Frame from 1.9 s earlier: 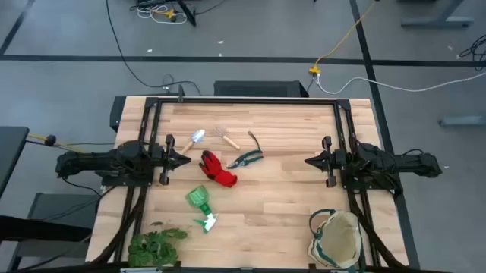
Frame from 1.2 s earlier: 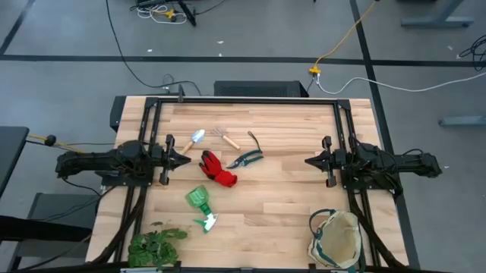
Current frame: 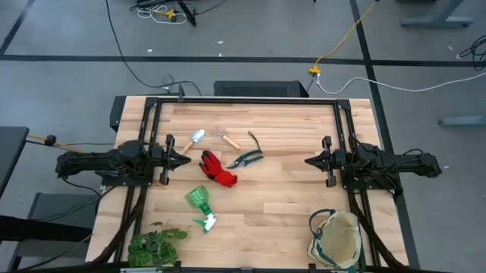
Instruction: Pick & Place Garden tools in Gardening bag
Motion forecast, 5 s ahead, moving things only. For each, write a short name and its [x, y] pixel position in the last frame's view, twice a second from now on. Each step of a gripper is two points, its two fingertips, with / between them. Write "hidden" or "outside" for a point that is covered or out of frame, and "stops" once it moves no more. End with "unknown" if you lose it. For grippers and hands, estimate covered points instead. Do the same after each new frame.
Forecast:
robot's left gripper: [192, 160]/[191, 161] [192, 160]/[191, 161] [192, 160]/[191, 161] [192, 160]/[191, 161] [192, 160]/[191, 161] [192, 160]/[191, 161] [192, 158]/[191, 160] [188, 155]/[188, 156] [185, 151]/[185, 151] [185, 145]/[185, 145] [188, 136]/[188, 136]

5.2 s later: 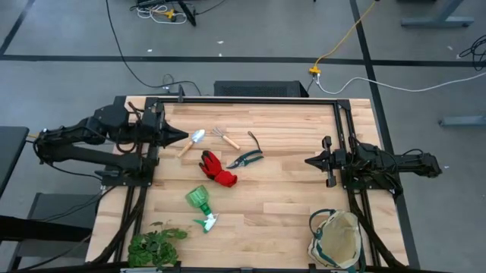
robot's left gripper: [190, 135]/[190, 135] [191, 137]/[191, 137] [192, 145]/[192, 145] [193, 162]/[193, 162] [190, 183]/[190, 183] [183, 212]/[183, 212] [176, 227]/[176, 227] [179, 224]/[174, 227] [190, 212]/[177, 223] [195, 211]/[182, 222] [200, 213]/[187, 223]

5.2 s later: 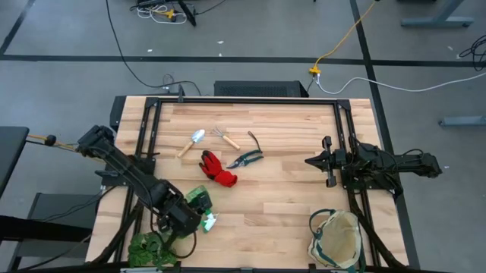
robot's left gripper: [203, 213]/[189, 220] [210, 208]/[197, 215] [217, 207]/[205, 214] [219, 208]/[207, 215] [215, 205]/[203, 212] [213, 202]/[201, 209] [213, 202]/[201, 208] [212, 202]/[200, 208] stops

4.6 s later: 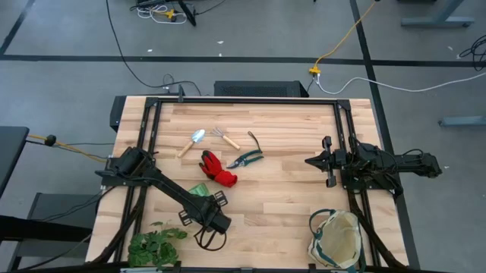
green spray bottle: [202, 205] [202, 204] [201, 204] [204, 203] [213, 204] [217, 202] [213, 193] [209, 181] [206, 170] [205, 160] [207, 154]
robot's left gripper: [209, 203]/[201, 208] [208, 203]/[201, 207] [206, 202]/[199, 206] [209, 202]/[202, 207] [221, 206]/[213, 211] [229, 203]/[221, 209] [223, 190]/[217, 197] [216, 177]/[211, 185] [210, 162]/[206, 170] [211, 152]/[208, 161] [213, 145]/[212, 154]

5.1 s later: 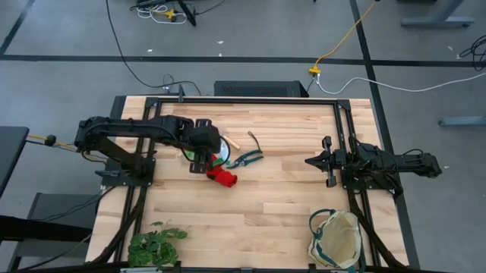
green spray bottle: [207, 152] [213, 149] [214, 141] [213, 136] [214, 139] [216, 145] [216, 150] stops
robot's left gripper: [213, 145]/[212, 154] [219, 145]/[219, 154] [219, 132]/[220, 140] [218, 129]/[219, 137] [219, 133]/[220, 141] [221, 140]/[221, 149] stops
robot's right gripper: [305, 161]/[305, 161] [305, 161]/[305, 161] [305, 161]/[305, 161] [305, 161]/[305, 161] [305, 161]/[305, 161] [305, 161]/[305, 161] [305, 161]/[305, 161] [305, 162]/[305, 162] [309, 153]/[309, 153] [314, 145]/[314, 145] [305, 138]/[305, 138]

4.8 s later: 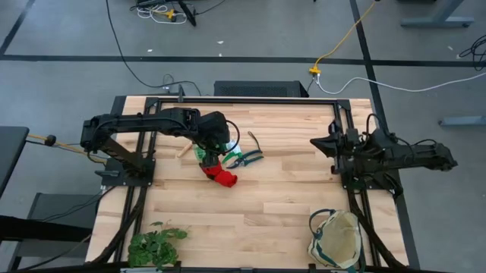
green spray bottle: [216, 150] [216, 150] [216, 150] [216, 150] [216, 150] [217, 151] [217, 152] [218, 153] [221, 148] [226, 145] [232, 143]
robot's left gripper: [223, 144]/[223, 152] [223, 144]/[223, 152] [223, 143]/[223, 152] [223, 143]/[223, 152] [223, 143]/[223, 152] [223, 143]/[223, 152] [223, 144]/[223, 153] [225, 146]/[225, 155] [227, 145]/[227, 153] [232, 136]/[232, 145] [239, 136]/[238, 145]
robot's right gripper: [308, 141]/[308, 141] [304, 134]/[304, 133] [302, 133]/[302, 133] [302, 133]/[302, 133] [301, 132]/[301, 132] [289, 135]/[289, 135] [282, 138]/[282, 139] [281, 140]/[281, 141] stops

